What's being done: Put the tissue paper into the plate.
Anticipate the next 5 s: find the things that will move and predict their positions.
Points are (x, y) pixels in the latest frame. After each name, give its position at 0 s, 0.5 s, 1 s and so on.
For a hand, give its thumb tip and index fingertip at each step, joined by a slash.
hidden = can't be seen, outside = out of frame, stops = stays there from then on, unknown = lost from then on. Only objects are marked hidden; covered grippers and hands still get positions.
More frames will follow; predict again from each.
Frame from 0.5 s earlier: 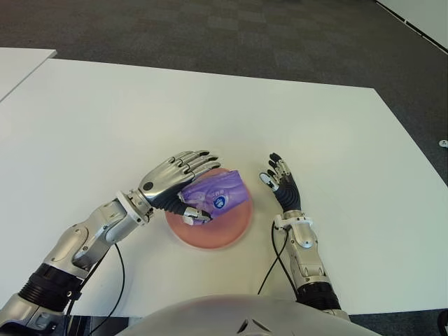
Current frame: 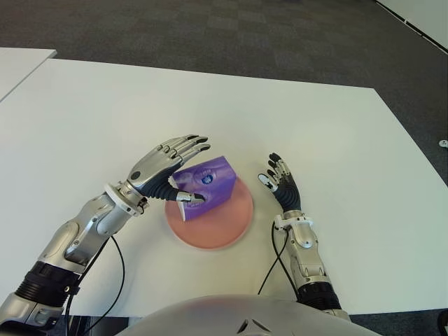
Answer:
left robot hand: (204, 200)/(209, 146) (190, 183)/(190, 124) (176, 166)/(170, 102) (165, 153)/(153, 95) (158, 147)/(141, 111) (161, 150)/(142, 129) (169, 160)/(155, 144) (167, 160)/(154, 146) (165, 162)/(153, 148) (160, 159)/(147, 145) (160, 159)/(148, 144)
right robot hand: (260, 176)/(273, 154) (259, 176)/(272, 154) (259, 176)/(272, 154) (259, 176)/(271, 154) (258, 175)/(270, 153) (257, 176)/(269, 153) (257, 177)/(269, 155) (256, 178)/(269, 155) (255, 177)/(268, 155) (255, 178)/(268, 155) (249, 180)/(267, 153)

